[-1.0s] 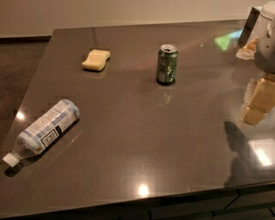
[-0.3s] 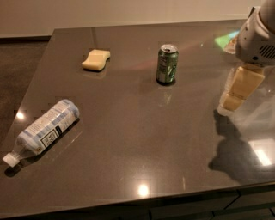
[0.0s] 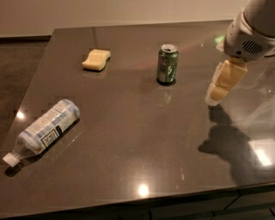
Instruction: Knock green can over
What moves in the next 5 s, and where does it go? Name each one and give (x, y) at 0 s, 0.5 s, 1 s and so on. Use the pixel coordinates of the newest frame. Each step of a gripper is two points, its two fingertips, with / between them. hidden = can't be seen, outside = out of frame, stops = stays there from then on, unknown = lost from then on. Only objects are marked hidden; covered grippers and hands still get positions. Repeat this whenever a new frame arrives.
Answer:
green soda can: (167, 64) (167, 64) (167, 64) (167, 64) (167, 64) (167, 64) (167, 64) (171, 60) (176, 55) (180, 59) (179, 65)
robot gripper: (211, 102)/(217, 47) (195, 89)/(208, 44) (183, 79)/(200, 41) (173, 74)/(194, 41) (165, 71)/(187, 41) (160, 69)/(179, 45) (161, 66)/(168, 54) (166, 62)/(173, 50) (171, 58)/(177, 46) (176, 63)/(178, 50) (176, 72)/(176, 57)

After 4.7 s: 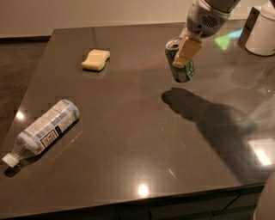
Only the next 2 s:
green soda can: (180, 60) (178, 68) (174, 76) (169, 84) (164, 92)
robot gripper: (177, 65)/(178, 52) (176, 75)/(175, 60) (176, 86)/(171, 62) (177, 98)/(167, 61) (177, 110)/(162, 61)

